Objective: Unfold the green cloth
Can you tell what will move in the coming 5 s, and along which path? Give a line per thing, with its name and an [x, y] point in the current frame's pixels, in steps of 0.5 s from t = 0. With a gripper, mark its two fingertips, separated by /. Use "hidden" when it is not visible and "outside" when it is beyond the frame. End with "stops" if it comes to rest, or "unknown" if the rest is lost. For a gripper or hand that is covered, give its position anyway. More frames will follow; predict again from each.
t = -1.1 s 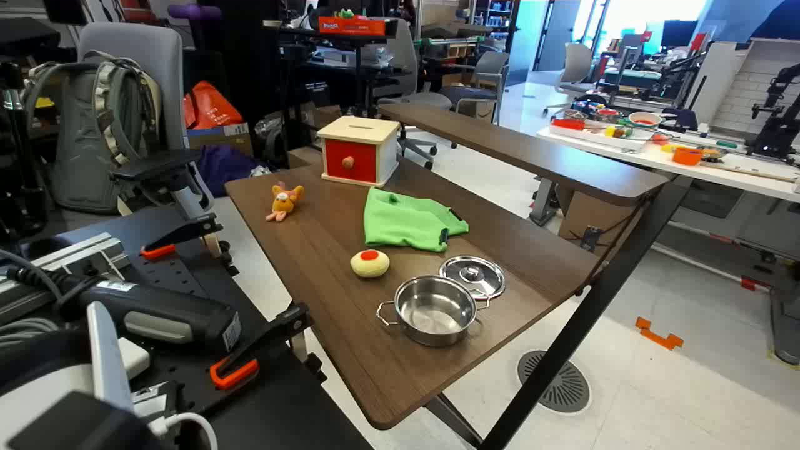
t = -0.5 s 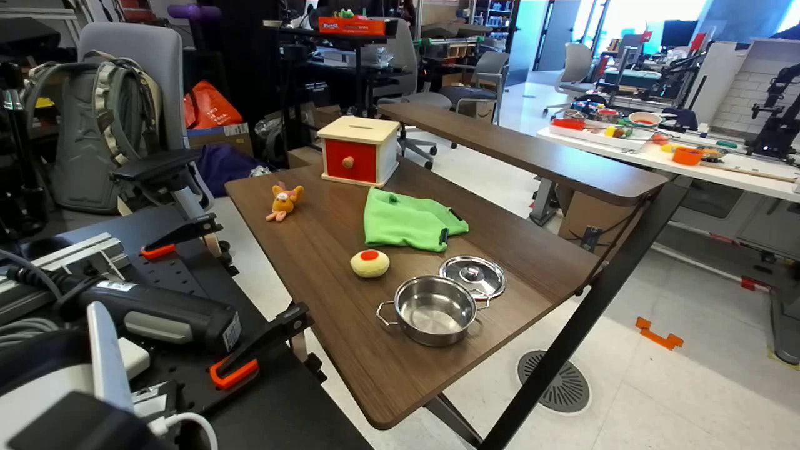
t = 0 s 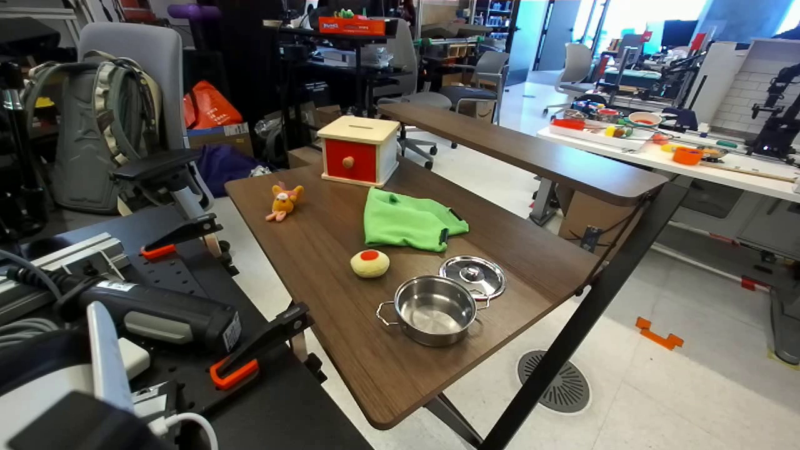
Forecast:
gripper: [274, 13]/[233, 9] [378, 83]/[322, 80] [429, 153]/[375, 143] [446, 182]/[395, 170] [447, 187]/[395, 176] [453, 204]/[401, 195] [464, 231]/[411, 223] [474, 243]/[422, 236] [483, 248]/[432, 241] [468, 251]/[447, 249] [452, 246]/[451, 246]

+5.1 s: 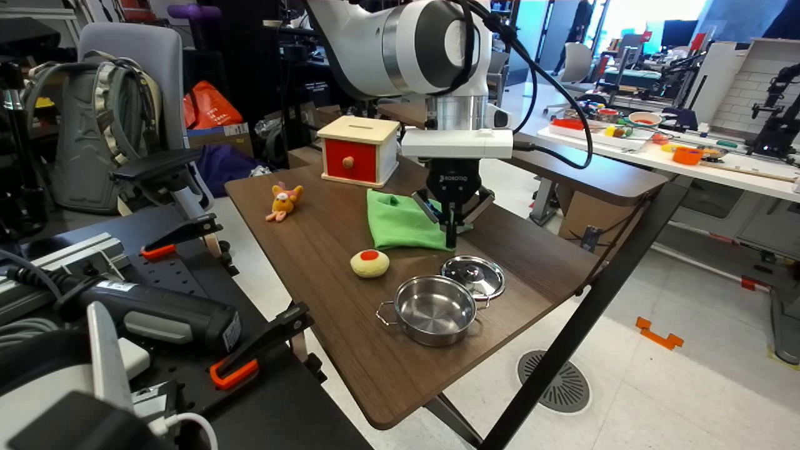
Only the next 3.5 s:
green cloth: [414, 221] [416, 222] [414, 222] [409, 222] [394, 221] [376, 219] [371, 222] [366, 225]
gripper: [452, 246]/[451, 246] [459, 241]/[458, 241] [430, 229]/[429, 229] [373, 206]/[372, 206] [324, 206]/[323, 206] [289, 212]/[288, 212] [290, 220]/[288, 220] [317, 226]/[286, 230]

